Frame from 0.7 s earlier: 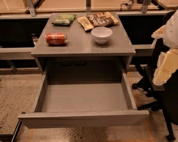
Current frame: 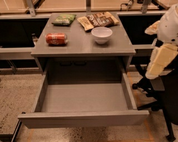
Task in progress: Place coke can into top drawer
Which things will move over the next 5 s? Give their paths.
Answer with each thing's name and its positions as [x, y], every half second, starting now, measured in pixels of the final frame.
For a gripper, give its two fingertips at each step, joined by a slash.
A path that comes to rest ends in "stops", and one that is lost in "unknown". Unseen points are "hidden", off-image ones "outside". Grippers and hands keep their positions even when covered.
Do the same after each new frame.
robot gripper with yellow fingers: [150, 76]/[146, 32] [130, 61]/[126, 21] [118, 54]/[117, 18] [109, 51]/[112, 19] [98, 46]/[103, 19] [95, 39]/[100, 14] [93, 38]/[99, 14] [80, 40]/[87, 18] [67, 41]/[74, 21] [57, 44]/[63, 24] [53, 46]/[59, 29]

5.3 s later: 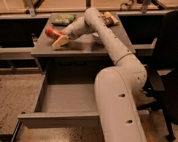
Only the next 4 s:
red coke can: [55, 34] [61, 33] [68, 38] [76, 46] [85, 63] [87, 83] [86, 95] [85, 94] [85, 95]
robot gripper with yellow fingers: [54, 46]/[59, 33] [61, 44]/[65, 33] [69, 49]/[73, 38] [77, 57]/[81, 46] [86, 75]/[90, 62] [89, 93]/[92, 81] [88, 105]/[92, 93] [86, 104]/[90, 93] [84, 105]/[90, 92]

